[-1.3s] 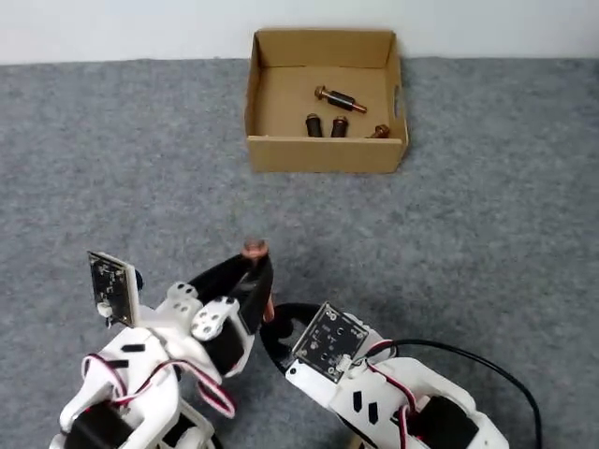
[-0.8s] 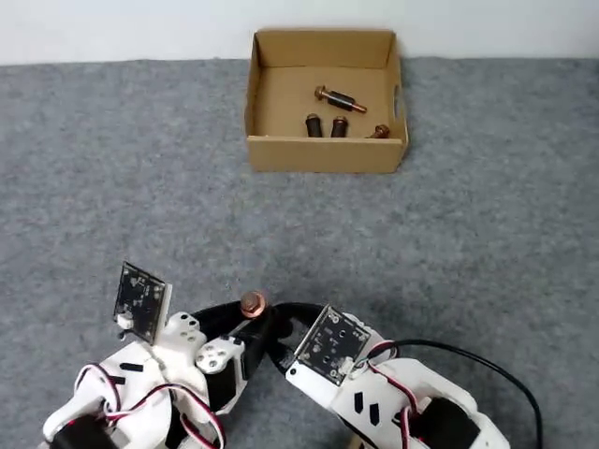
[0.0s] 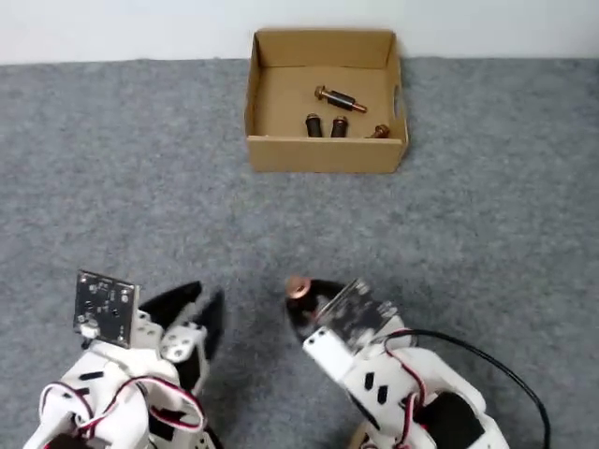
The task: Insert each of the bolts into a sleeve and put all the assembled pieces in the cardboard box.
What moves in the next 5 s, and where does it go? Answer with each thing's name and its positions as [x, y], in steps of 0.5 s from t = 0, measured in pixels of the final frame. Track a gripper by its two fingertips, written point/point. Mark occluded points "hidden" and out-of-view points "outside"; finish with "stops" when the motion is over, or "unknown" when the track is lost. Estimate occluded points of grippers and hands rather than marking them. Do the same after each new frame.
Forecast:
copper bolt with black sleeve: [301, 303] [359, 272] [387, 217] [368, 144] [349, 102] [337, 112] [330, 130] stops
copper bolt with black sleeve: [314, 132] [314, 132] [314, 132] [314, 132] [314, 132] [314, 132] [311, 133] [305, 134] [301, 134] [297, 135] [296, 135]
left gripper: [199, 283]/[222, 289] [189, 275]/[202, 279] [183, 271]/[190, 273] [180, 272]/[188, 275] [175, 272]/[183, 275] [175, 272]/[183, 275] [175, 272]/[183, 275] [175, 272]/[183, 275] [175, 272]/[183, 275] [175, 272]/[183, 275] [178, 277]/[185, 279]
right gripper: [288, 299]/[308, 283] [344, 264]/[362, 254] [370, 208]/[387, 202] [351, 136]/[369, 130] [335, 94]/[353, 90] [328, 112]/[344, 110] [326, 136]/[344, 134] [335, 140]/[354, 137] [350, 141]/[371, 138] [365, 143]/[387, 139] [378, 192]/[396, 190]

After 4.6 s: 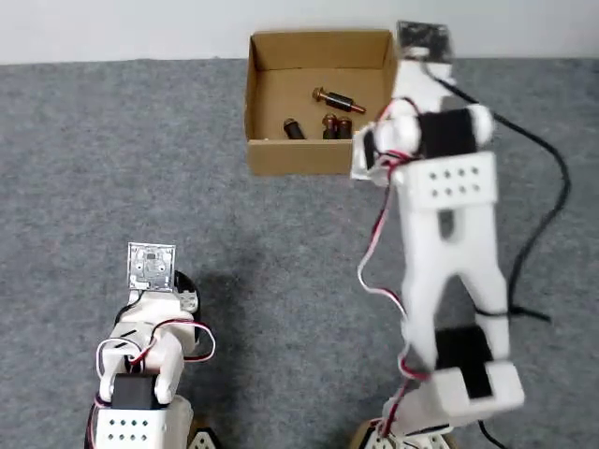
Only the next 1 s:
left gripper: [175, 272]/[183, 275] [178, 278]/[185, 280] [181, 283]/[188, 286]
right gripper: [368, 143]/[390, 139] [381, 205]/[398, 203] [394, 266]/[405, 266]

